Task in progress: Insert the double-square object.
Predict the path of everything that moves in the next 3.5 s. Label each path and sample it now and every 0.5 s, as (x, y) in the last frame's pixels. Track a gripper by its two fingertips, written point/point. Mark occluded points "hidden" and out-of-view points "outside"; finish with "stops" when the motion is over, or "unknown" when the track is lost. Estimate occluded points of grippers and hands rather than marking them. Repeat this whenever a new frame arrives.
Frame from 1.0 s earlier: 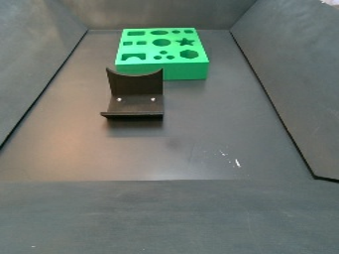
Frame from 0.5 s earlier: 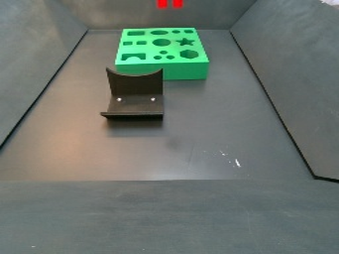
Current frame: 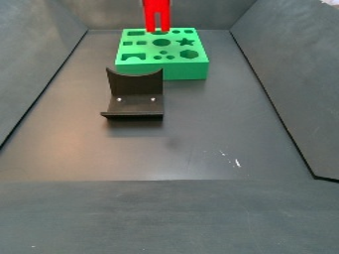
red double-square peg: (157, 12) (149, 17) (146, 20) (140, 17) (133, 16) (127, 20) (132, 22) (132, 32)
robot gripper: (142, 7)/(171, 6) (134, 14)/(163, 13) (131, 19)/(160, 17) (125, 13)/(154, 12) (118, 12)/(146, 11) (113, 18)/(141, 17) (117, 22)/(145, 21) (119, 33)/(146, 32)

